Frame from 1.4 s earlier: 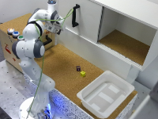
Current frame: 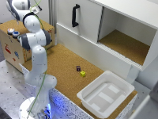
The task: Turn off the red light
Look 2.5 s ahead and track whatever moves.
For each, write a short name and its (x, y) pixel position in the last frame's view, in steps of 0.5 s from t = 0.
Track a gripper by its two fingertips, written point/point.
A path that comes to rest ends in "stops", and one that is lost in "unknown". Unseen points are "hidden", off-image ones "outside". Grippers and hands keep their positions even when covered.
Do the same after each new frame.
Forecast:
gripper: (26, 18)/(19, 21) (23, 19)/(16, 23) (23, 23)/(14, 25) (21, 21)/(12, 22) (15, 21)/(5, 22) (11, 23)/(6, 23)

